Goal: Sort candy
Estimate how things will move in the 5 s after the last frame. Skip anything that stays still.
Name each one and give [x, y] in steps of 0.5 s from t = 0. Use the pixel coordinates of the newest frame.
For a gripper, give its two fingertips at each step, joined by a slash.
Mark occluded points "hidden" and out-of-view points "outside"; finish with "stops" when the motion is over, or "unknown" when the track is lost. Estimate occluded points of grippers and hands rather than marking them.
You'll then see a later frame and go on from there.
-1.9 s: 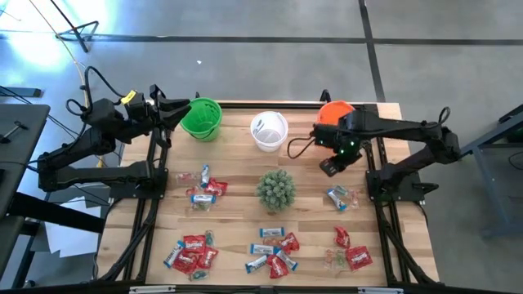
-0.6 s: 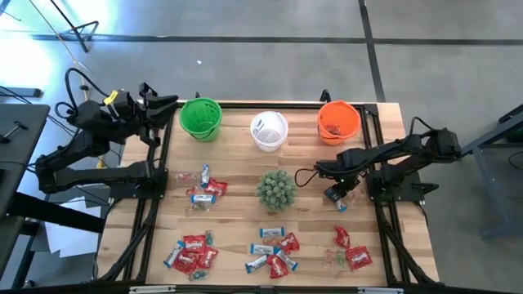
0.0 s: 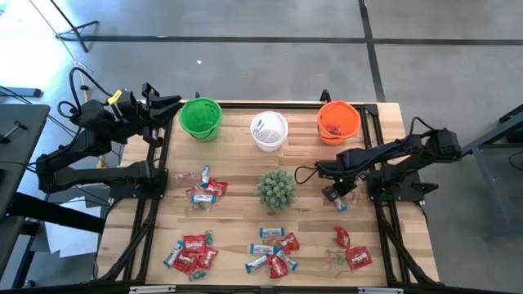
robot's right gripper: [341, 195]/[342, 194] [335, 175]/[336, 175] [327, 123]/[328, 123] [333, 118]/[338, 116] [341, 148]/[348, 146] [341, 169]/[349, 167] [344, 196]/[351, 196] [350, 199]/[357, 200] [349, 198]/[356, 200] [350, 198]/[353, 199] [342, 189]/[342, 189]

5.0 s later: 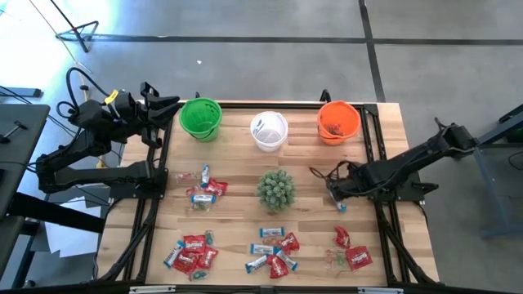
robot's left gripper: [181, 99]/[181, 104] [179, 97]/[180, 102] [181, 99]/[181, 104] [182, 100]/[182, 105] [183, 100]/[183, 105] [184, 102]/[185, 107] [189, 102]/[189, 107] [192, 107]/[191, 111] [191, 109]/[189, 113] [186, 113]/[184, 117] [184, 115]/[181, 119]
robot's right gripper: [342, 189]/[342, 189] [343, 137]/[344, 138] [352, 116]/[353, 116] [342, 111]/[345, 110] [343, 136]/[350, 135] [342, 179]/[349, 177] [344, 218]/[351, 217] [344, 262]/[351, 261] [334, 261]/[341, 260] stops

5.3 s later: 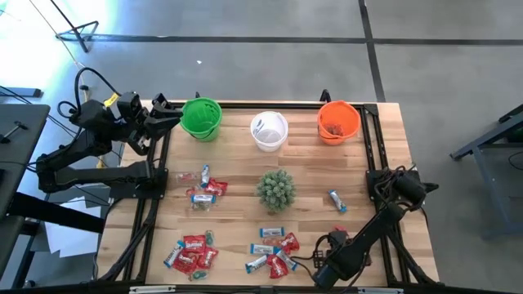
robot's left gripper: [184, 115]/[181, 119] [182, 114]/[180, 118] [183, 107]/[181, 111] [182, 102]/[181, 106] [181, 99]/[181, 103] [179, 93]/[180, 97] [178, 95]/[178, 99] [181, 108]/[180, 112] [182, 116]/[179, 120] stops
robot's right gripper: [338, 260]/[343, 260] [343, 261]/[343, 261] [332, 215]/[332, 215] [327, 131]/[327, 131] [338, 110]/[339, 110] [333, 124]/[340, 120] [320, 163]/[328, 160] [321, 211]/[329, 210] [325, 258]/[334, 256] [330, 263]/[338, 261] [324, 263]/[332, 262]

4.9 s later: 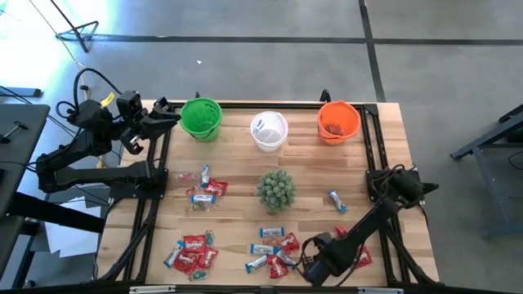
robot's left gripper: [182, 118]/[178, 122] [182, 118]/[178, 121] [182, 116]/[179, 119] [183, 108]/[181, 112] [187, 100]/[186, 104] [191, 97]/[191, 101] [191, 96]/[191, 100] [189, 89]/[189, 93] [182, 95]/[182, 100] [185, 108]/[184, 112] [185, 117]/[182, 121]
robot's right gripper: [323, 265]/[331, 263] [326, 263]/[329, 262] [328, 258]/[328, 258] [333, 215]/[334, 215] [330, 153]/[330, 153] [335, 124]/[336, 124] [339, 119]/[345, 117] [328, 137]/[334, 134] [321, 160]/[328, 157] [298, 191]/[304, 188] [283, 233]/[288, 229]

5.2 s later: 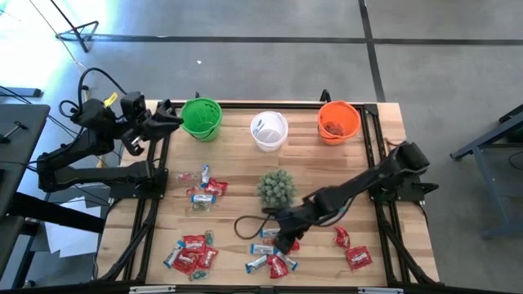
robot's left gripper: [184, 123]/[181, 126] [172, 123]/[168, 126] [158, 125]/[153, 129] stops
robot's right gripper: [277, 246]/[281, 241] [278, 240]/[280, 232] [277, 242]/[277, 235] [269, 244]/[269, 237] [268, 247]/[268, 240] [270, 245]/[271, 238] [270, 242]/[270, 235] [260, 246]/[259, 238] [258, 251]/[258, 244] [260, 253]/[260, 248] [269, 242]/[269, 242]

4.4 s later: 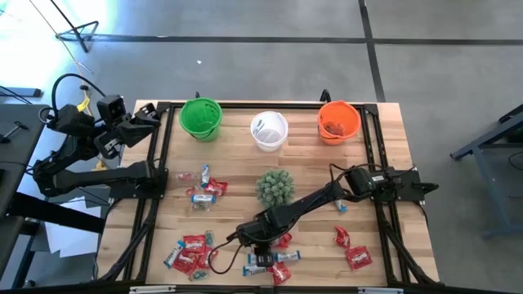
clear-wrapped pink candy: hidden hidden hidden [276, 204] [283, 166] [292, 136] hidden hidden hidden [332, 127] hidden
red candy packet: [283, 240] [286, 236] [290, 233] stops
robot's left gripper: [162, 125]/[157, 128] [162, 125]/[157, 128] [161, 125]/[157, 128] [161, 124]/[156, 128] [154, 120]/[150, 125] [156, 110]/[153, 115] [167, 82]/[168, 86] [170, 75]/[171, 78] [175, 75]/[175, 79] [187, 87]/[187, 92] [194, 104]/[193, 109]
robot's right gripper: [259, 254]/[258, 248] [267, 246]/[267, 245] [279, 217]/[279, 217] [274, 188]/[274, 188] [279, 142]/[279, 142] [302, 100]/[302, 100] [341, 116]/[341, 116] [337, 123]/[337, 122] [339, 120]/[343, 115] [336, 119]/[341, 115] [333, 153]/[339, 149]

